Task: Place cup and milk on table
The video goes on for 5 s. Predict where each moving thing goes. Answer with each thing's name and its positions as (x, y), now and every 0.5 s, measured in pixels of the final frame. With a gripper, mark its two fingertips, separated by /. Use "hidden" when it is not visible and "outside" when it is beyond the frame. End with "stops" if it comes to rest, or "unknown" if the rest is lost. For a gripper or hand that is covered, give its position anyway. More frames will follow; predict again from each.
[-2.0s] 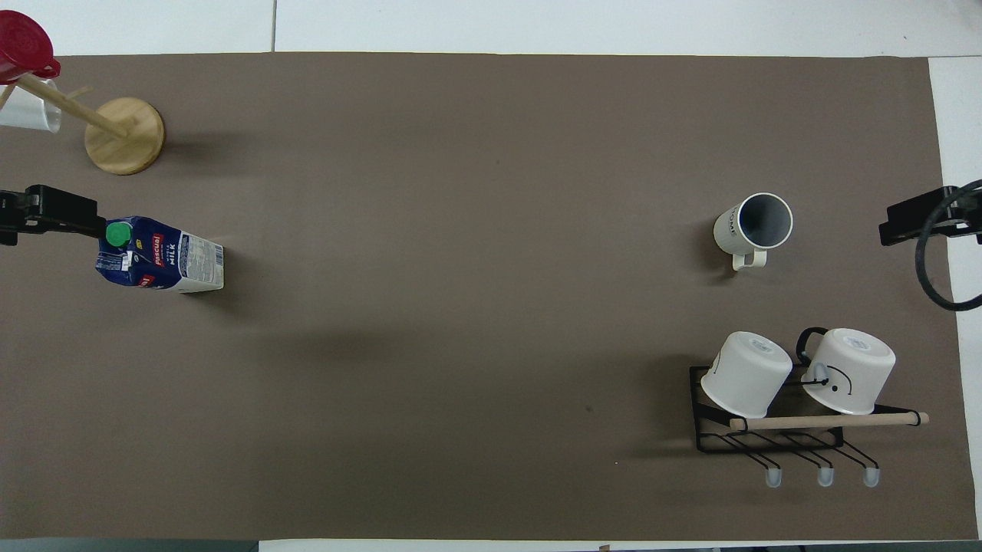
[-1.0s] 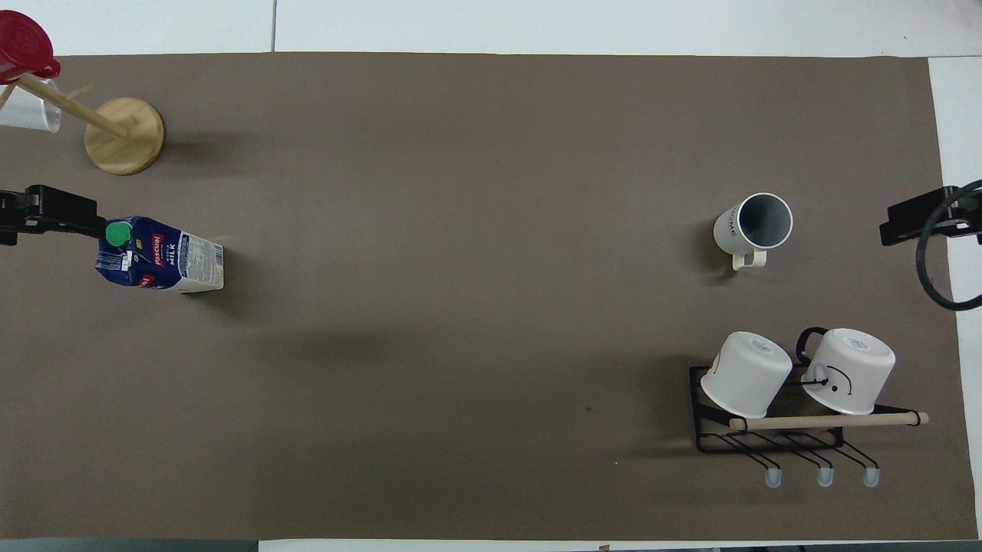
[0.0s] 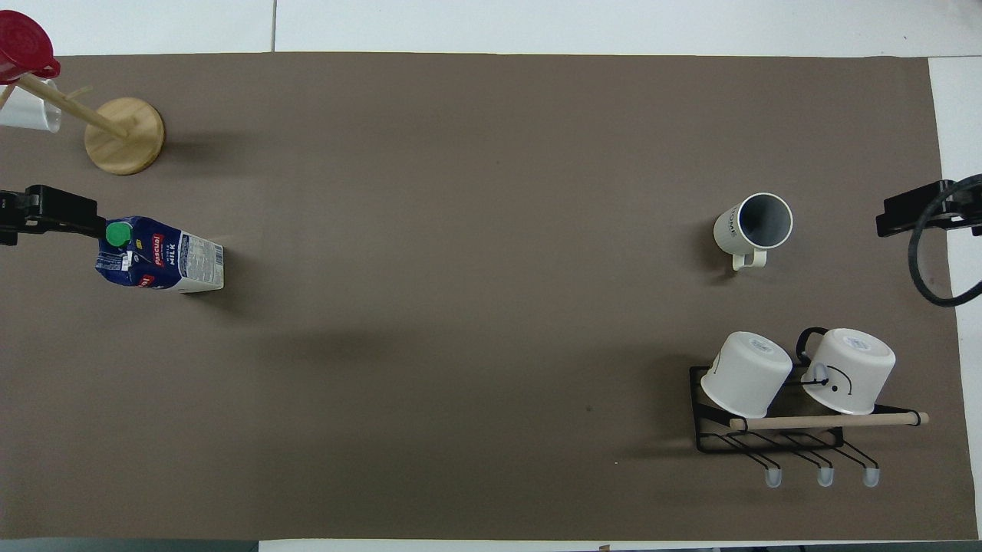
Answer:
white mug with dark interior: (753, 228) (753, 228) (753, 228) (753, 228) (744, 223) (710, 205) (582, 229) (548, 259) (541, 273) stops
blue milk carton: (161, 255) (161, 255) (161, 255) (161, 255) (161, 255) (161, 255) (161, 255) (161, 255) (161, 255) (160, 251) (151, 232)
robot's left gripper: (95, 227)/(12, 235) (95, 227)/(12, 235) (95, 227)/(12, 235) (95, 227)/(12, 235) (96, 230)/(12, 238) (94, 232)/(11, 240) (95, 230)/(12, 239) (107, 223)/(31, 233) (145, 230)/(79, 241) (148, 237)/(100, 245) (129, 220)/(100, 225)
robot's right gripper: (975, 225)/(885, 226) (945, 208)/(866, 212) (848, 182)/(790, 193) (810, 196)/(760, 209) (774, 208)/(762, 212) (747, 192)/(744, 193) (610, 213)/(608, 214) (571, 243)/(569, 244) (563, 256)/(561, 258) (568, 257)/(565, 258) (590, 230)/(547, 246)

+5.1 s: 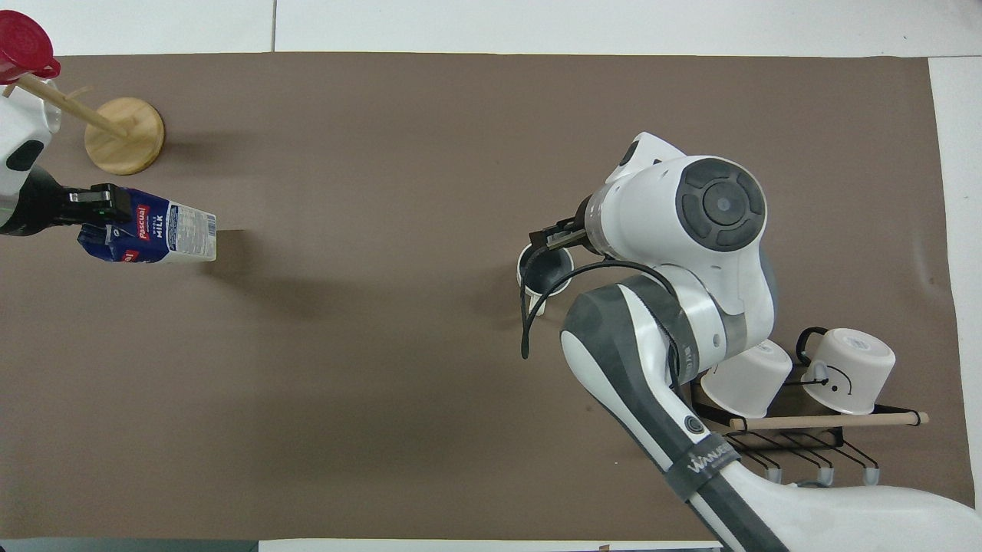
blue milk carton: (149, 227) (211, 186) (363, 209) (440, 241) (468, 256) hidden hidden hidden hidden (480, 267) (480, 267)
robot's left gripper: (124, 209)/(93, 214) (194, 169)/(162, 171) (364, 187)/(333, 190) (457, 224)/(427, 228) (485, 242)/(456, 247) (490, 253)/(462, 259) (496, 259)/(467, 265) (507, 257)/(456, 268) (480, 235)/(409, 256) (328, 204)/(254, 227) (190, 200)/(110, 214)
robot's right gripper: (604, 216)/(549, 233) (747, 197)/(676, 204) (872, 246)/(797, 237) (977, 246)/(892, 237) outside/(899, 212) (978, 216)/(885, 212) stops

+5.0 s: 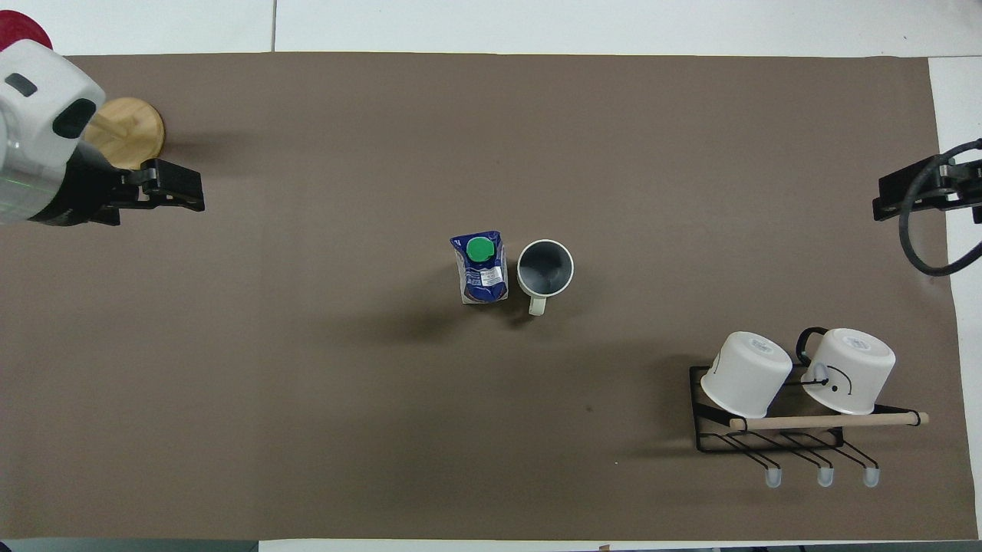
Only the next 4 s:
robot's left gripper: (194, 200)/(116, 214) (115, 218)/(30, 231) (100, 218)/(16, 231) (88, 215)/(4, 227) (50, 209)/outside (55, 224)/outside (48, 226)/outside (58, 227)/outside (61, 226)/outside
robot's right gripper: (976, 212)/(881, 210) (968, 231)/(875, 229) (968, 239)/(876, 236) stops

